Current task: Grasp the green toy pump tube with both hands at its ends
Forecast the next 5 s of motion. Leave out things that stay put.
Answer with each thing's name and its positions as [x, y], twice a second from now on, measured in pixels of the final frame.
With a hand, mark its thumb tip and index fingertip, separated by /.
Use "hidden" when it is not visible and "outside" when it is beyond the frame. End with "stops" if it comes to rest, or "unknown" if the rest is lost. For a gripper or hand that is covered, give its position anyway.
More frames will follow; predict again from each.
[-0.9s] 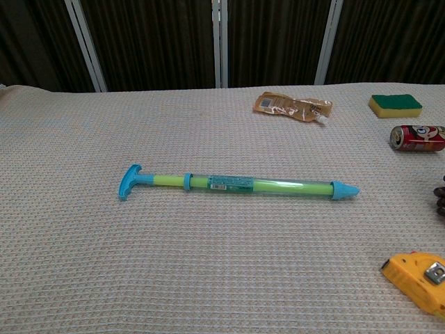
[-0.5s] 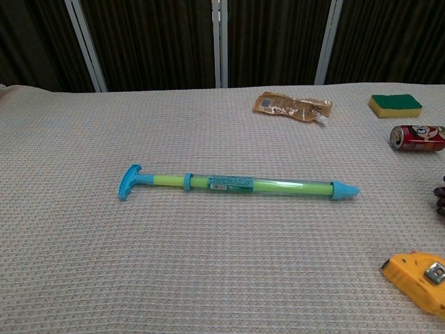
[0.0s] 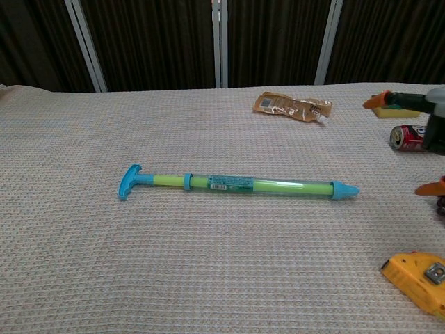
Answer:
green and blue toy pump tube: [238, 185] [238, 185] [238, 185] [238, 185] [242, 185] [247, 183] [248, 182] [250, 183] [252, 181] [254, 164] [261, 150]
left robot hand: outside outside outside outside [6, 178]/[39, 106] [97, 176]/[118, 142] [147, 187]/[162, 166] [157, 190]/[166, 176] [157, 185]/[164, 172] [135, 172]/[138, 159] [113, 169]/[116, 157]
right robot hand: [416, 192]/[364, 106] [309, 195]/[286, 158] [300, 200]/[285, 170] [297, 202]/[290, 180] [301, 200]/[296, 181] [305, 197]/[301, 179] [306, 197]/[302, 178] [308, 195]/[304, 177] [311, 194]/[307, 177] [330, 175]/[325, 157] [363, 153]/[360, 136]

